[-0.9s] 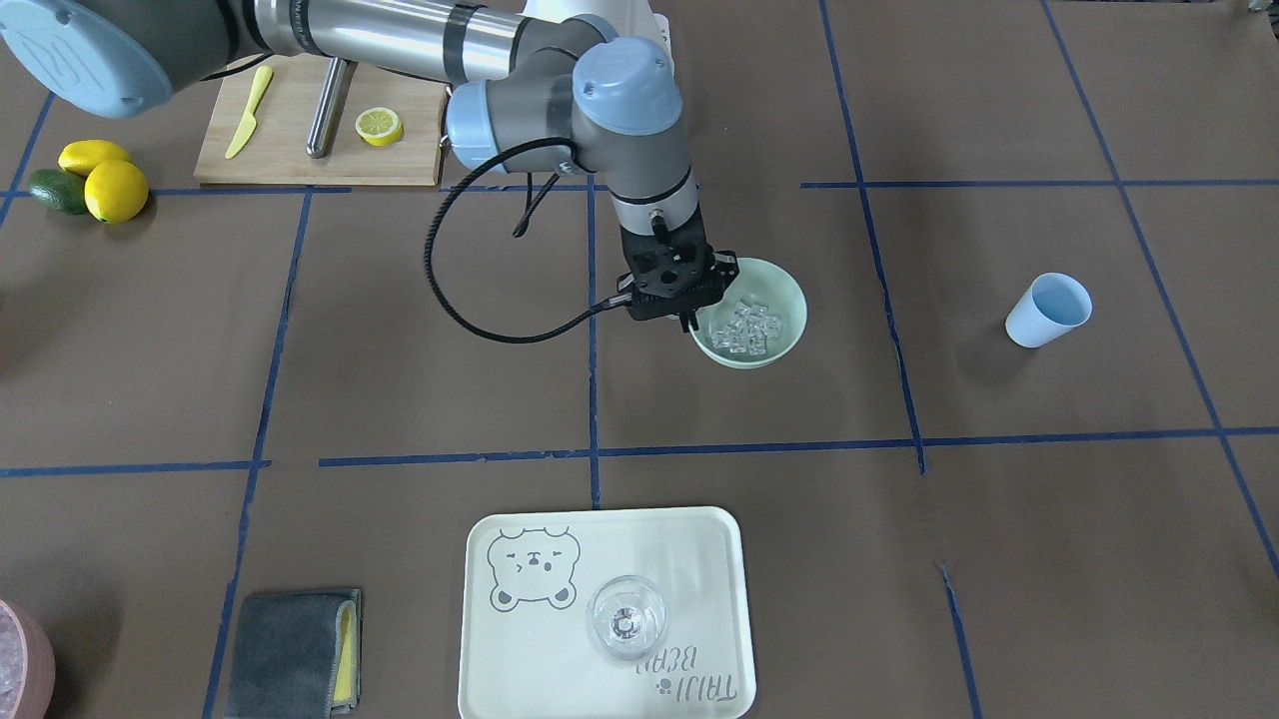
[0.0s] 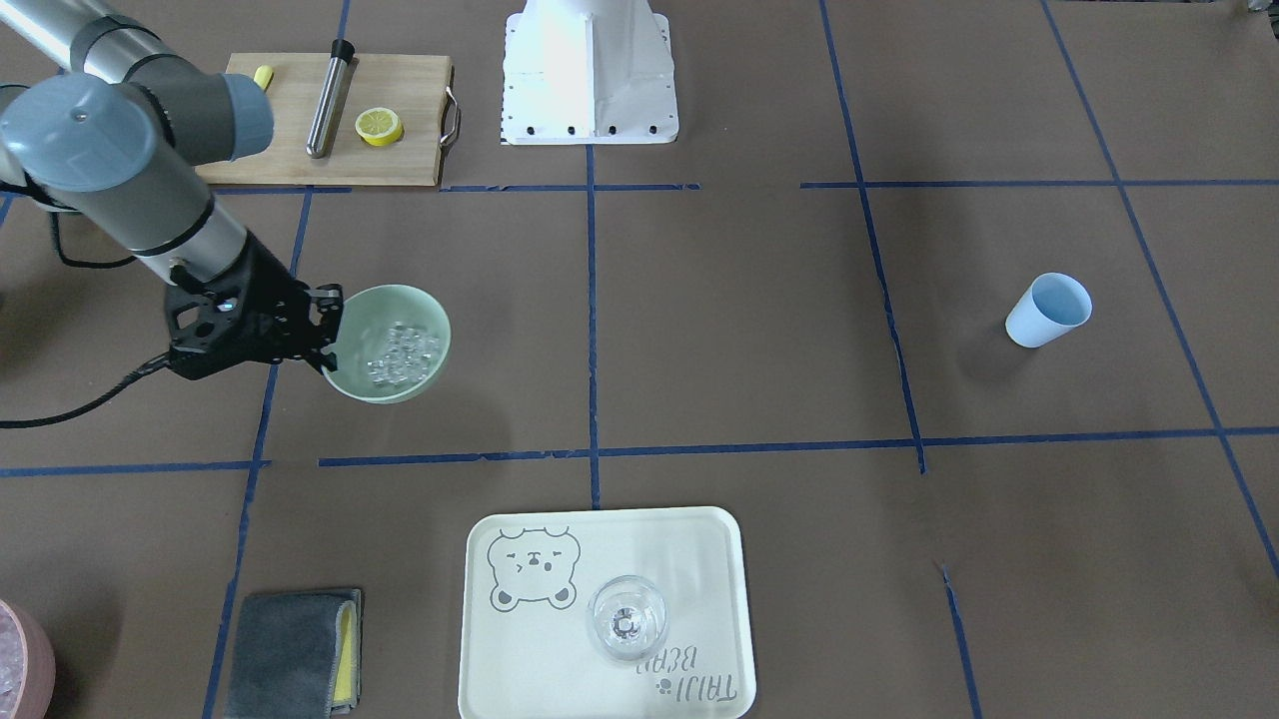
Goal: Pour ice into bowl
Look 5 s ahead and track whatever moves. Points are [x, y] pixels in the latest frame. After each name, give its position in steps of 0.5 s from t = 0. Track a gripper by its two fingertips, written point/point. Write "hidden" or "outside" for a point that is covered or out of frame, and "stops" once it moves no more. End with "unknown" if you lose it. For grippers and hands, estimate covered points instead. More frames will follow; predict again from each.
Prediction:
green bowl with ice: [386, 344] [300, 340] [215, 337] [188, 336] stops
robot's right gripper: [332, 366]/[329, 368] [164, 350]/[161, 351] [139, 357]/[136, 358] [111, 363]/[79, 375] outside outside outside outside outside stops

